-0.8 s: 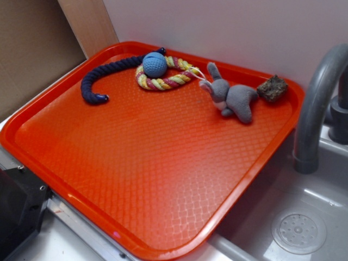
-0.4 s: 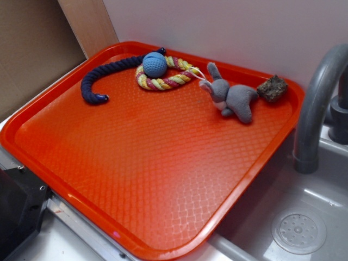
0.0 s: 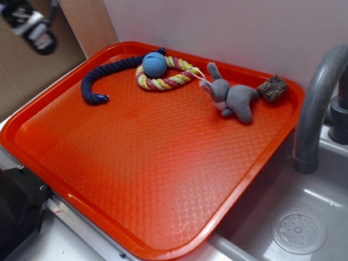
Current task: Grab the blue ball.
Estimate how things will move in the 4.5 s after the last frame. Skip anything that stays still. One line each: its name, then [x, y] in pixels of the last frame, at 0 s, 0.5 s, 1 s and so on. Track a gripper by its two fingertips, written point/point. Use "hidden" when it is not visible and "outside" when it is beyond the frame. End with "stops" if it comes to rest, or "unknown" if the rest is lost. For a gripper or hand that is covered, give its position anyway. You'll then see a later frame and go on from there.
blue ball: [154, 65] [154, 65] [154, 65] [154, 65] [155, 66] [154, 67] [137, 64] [100, 58] [60, 54] [53, 36]
multicolored rope loop: [166, 73] [166, 73] [166, 73] [166, 73] [166, 73] [165, 74] [161, 77] [158, 78] stops
robot's right gripper: [37, 30]/[55, 44] [71, 45]/[87, 58] [71, 44]/[87, 57] [113, 44]/[131, 54] [147, 57]/[164, 67] [154, 64]/[169, 73] [141, 65]/[153, 72] [70, 45]/[76, 53] [48, 47]/[54, 58] [60, 17]/[76, 30]

